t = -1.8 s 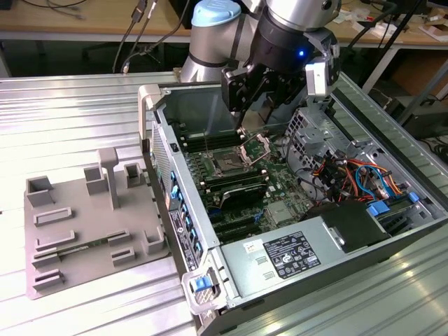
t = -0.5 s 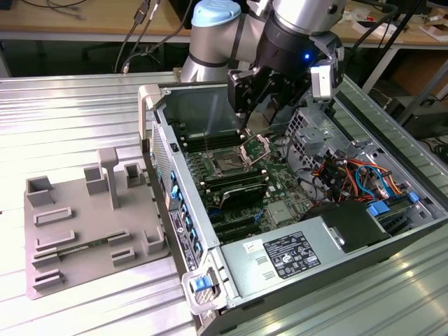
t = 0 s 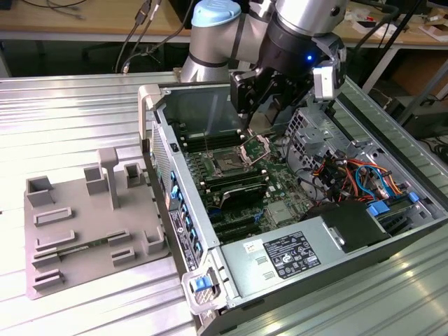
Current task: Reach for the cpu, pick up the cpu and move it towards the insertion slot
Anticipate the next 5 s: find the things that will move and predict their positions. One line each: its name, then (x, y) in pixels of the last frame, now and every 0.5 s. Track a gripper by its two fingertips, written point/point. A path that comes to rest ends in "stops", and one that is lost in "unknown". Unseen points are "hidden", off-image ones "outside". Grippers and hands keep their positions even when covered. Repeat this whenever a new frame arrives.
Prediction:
square metallic CPU: (260, 125) (262, 125) (264, 126) (266, 126) (267, 126) (269, 127) (270, 128) (272, 128) (273, 128) stops
gripper: (266, 122)/(244, 126) (268, 122)/(246, 126) (270, 123)/(248, 127) (272, 123)/(250, 127) (273, 124)/(251, 128) (274, 124)/(253, 128) (276, 125)/(255, 129) (277, 125)/(256, 129) (279, 126)/(258, 129) stops

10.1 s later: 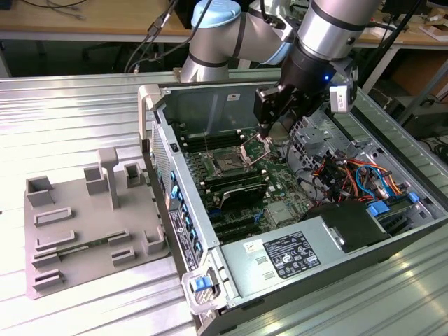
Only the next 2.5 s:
square metallic CPU: (279, 133) (277, 131) (276, 129) (274, 128) (272, 125) (270, 123)
gripper: (283, 130)/(264, 134) (283, 131)/(263, 134) (281, 128)/(262, 132) (279, 125)/(260, 129) (276, 122)/(258, 126) (275, 120)/(256, 123)

